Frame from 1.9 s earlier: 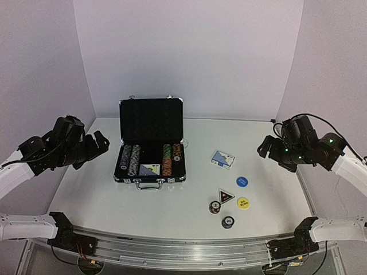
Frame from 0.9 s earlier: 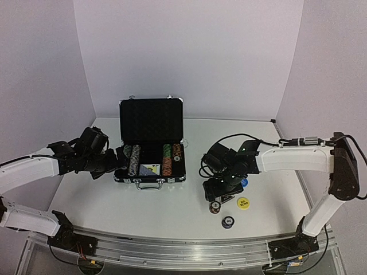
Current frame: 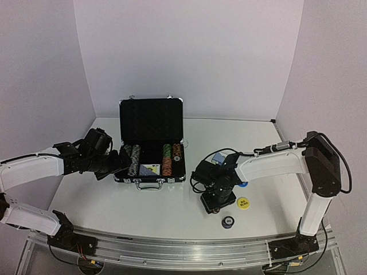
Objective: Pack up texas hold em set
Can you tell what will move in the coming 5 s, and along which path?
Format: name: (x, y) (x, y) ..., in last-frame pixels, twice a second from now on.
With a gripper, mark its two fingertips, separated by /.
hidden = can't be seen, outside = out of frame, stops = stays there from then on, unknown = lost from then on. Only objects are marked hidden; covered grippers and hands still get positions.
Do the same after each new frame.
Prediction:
robot's left gripper: (111, 171)/(131, 162) (111, 171)/(131, 162) (110, 170)/(131, 160) (111, 172)/(131, 162) (113, 173)/(133, 163) (141, 179)/(156, 168) (179, 193)/(188, 182) (188, 199)/(195, 190) (189, 203)/(195, 195) (191, 206)/(195, 199) (193, 205)/(195, 202)
robot's right gripper: (207, 210)/(221, 205) (209, 211)/(221, 207) (208, 210)/(220, 207) (211, 211)/(221, 208) (211, 209)/(219, 206) (207, 210)/(215, 207) (194, 205)/(201, 200) (195, 205)/(202, 200) (193, 207)/(200, 201) stops

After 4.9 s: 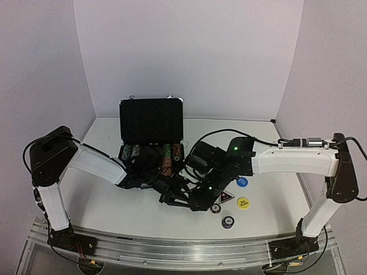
black and orange poker chips: hidden hidden hidden (186, 160) (179, 156) (178, 159) stops
robot's left gripper: (193, 206)/(195, 202) (194, 205)/(195, 203) (194, 192)/(196, 192) (182, 155)/(184, 157) (177, 157)/(178, 159) (177, 160)/(177, 162) stops
robot's right gripper: (192, 208)/(199, 201) (189, 208)/(199, 197) (191, 200)/(208, 182) (211, 177)/(234, 164) (225, 165)/(250, 161) (230, 169)/(255, 167) (231, 169)/(256, 168) (232, 169)/(256, 168) (231, 169)/(256, 168) (231, 170)/(255, 168) (228, 172)/(253, 169)

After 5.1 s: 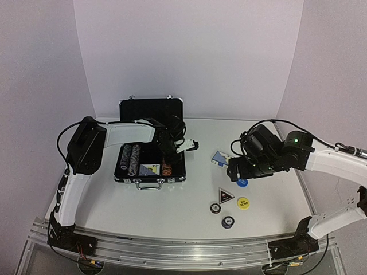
robot's left gripper: (176, 158)/(177, 163) (176, 158)/(177, 163) (175, 156)/(177, 162) (174, 147)/(176, 152) (173, 141)/(175, 147) (164, 129)/(177, 146) (166, 150)/(177, 168) (166, 148)/(177, 166) (167, 143)/(178, 161) (166, 137)/(179, 154) (137, 141)/(159, 146)
robot's right gripper: (228, 172)/(252, 169) (226, 173)/(250, 170) (224, 174)/(248, 170) (222, 174)/(246, 169) (222, 174)/(246, 168) (220, 174)/(243, 168) (218, 175)/(240, 170) (218, 177)/(241, 171) (219, 179)/(241, 173) (218, 182)/(240, 177) (205, 206)/(224, 200)

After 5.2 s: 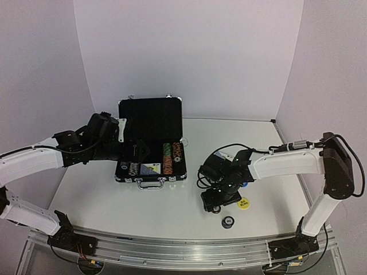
black and orange poker chips: (215, 208) hidden hidden hidden hidden hidden hidden hidden hidden (206, 199) (206, 198)
robot's left gripper: (127, 150)/(149, 152) (125, 151)/(146, 150) (126, 151)/(147, 150) (126, 152)/(147, 152) (126, 153)/(147, 152) (126, 153)/(148, 152) (133, 157)/(153, 155) (156, 173)/(171, 167) (185, 191)/(192, 181) (196, 197)/(201, 187) (200, 200)/(204, 193)
robot's right gripper: (205, 209)/(224, 202) (208, 212)/(224, 207) (210, 213)/(223, 209) (211, 213)/(223, 209) (210, 211)/(218, 208) (209, 211)/(217, 208) (209, 213)/(217, 210) (207, 205)/(214, 201) (204, 202)/(211, 197) stops

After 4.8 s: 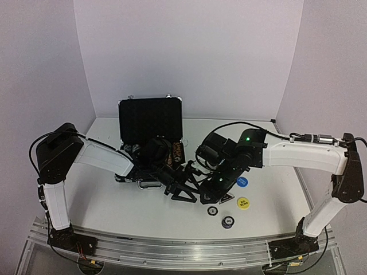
black and orange poker chips: (206, 198) hidden hidden hidden (187, 160) (179, 157) (178, 159) (178, 160) hidden hidden hidden
robot's left gripper: (196, 200)/(202, 192) (201, 203)/(205, 197) (205, 200)/(205, 199) (208, 191)/(209, 190) (186, 162)/(187, 163) (175, 159)/(176, 160) (175, 162)/(176, 163) (176, 162)/(177, 163) (177, 159)/(178, 163) (176, 159)/(178, 163) (176, 155)/(178, 159)
robot's right gripper: (202, 202)/(209, 196) (202, 202)/(208, 196) (202, 201)/(207, 195) (199, 199)/(213, 186) (218, 183)/(236, 170) (223, 181)/(243, 169) (222, 181)/(242, 170) (220, 184)/(241, 172) (220, 185)/(240, 173) (218, 187)/(238, 175) (217, 189)/(237, 176)

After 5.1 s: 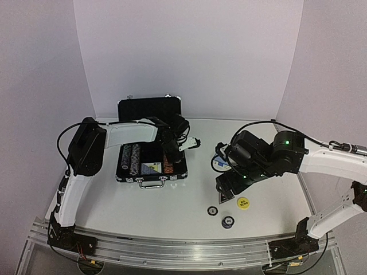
robot's left gripper: (176, 155)/(178, 159) (171, 145)/(173, 148) (165, 136)/(174, 148) (131, 138)/(149, 141) (124, 161)/(142, 158) (124, 163)/(142, 159) (125, 163)/(142, 159) (133, 166)/(149, 160) (173, 182)/(182, 173) (161, 174)/(177, 165) (138, 172)/(157, 164)
robot's right gripper: (217, 189)/(237, 176) (216, 189)/(235, 176) (215, 189)/(235, 176) (204, 206)/(225, 196) (205, 212)/(220, 206) (209, 212)/(219, 209) (210, 212)/(218, 209) (207, 205)/(215, 202) (201, 196)/(208, 191) (224, 175)/(239, 171) (240, 156)/(255, 158)

